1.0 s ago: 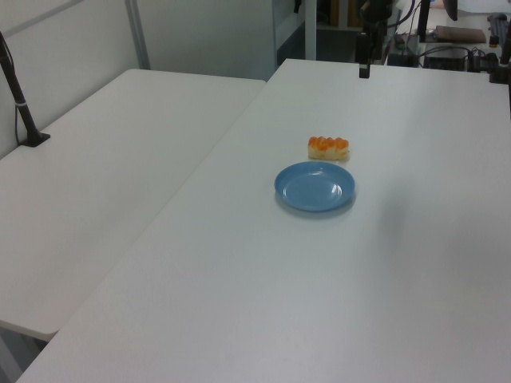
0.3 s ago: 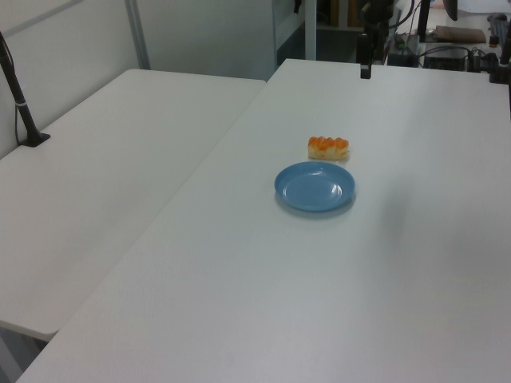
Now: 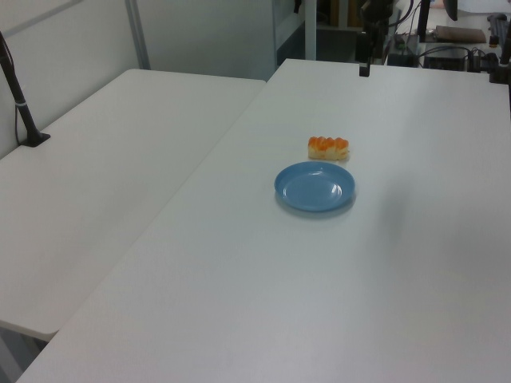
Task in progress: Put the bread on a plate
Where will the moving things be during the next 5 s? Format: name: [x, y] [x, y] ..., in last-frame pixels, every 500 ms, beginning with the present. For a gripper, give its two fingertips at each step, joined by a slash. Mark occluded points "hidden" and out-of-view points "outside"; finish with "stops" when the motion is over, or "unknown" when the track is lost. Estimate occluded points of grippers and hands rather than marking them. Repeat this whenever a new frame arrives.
bread roll: [328, 148] [328, 148] [328, 148] [328, 148] [328, 148] [329, 148] [324, 140] [310, 163] [311, 184] stops
gripper: [377, 58]/[365, 75] [368, 56]/[356, 73] [352, 80]/[341, 97] [331, 117]/[321, 134] [328, 136]/[320, 151] [332, 144]/[326, 155] [328, 137]/[321, 147] [309, 159]/[300, 170] [314, 177]/[305, 190] [315, 155]/[301, 174] [360, 86]/[347, 105]

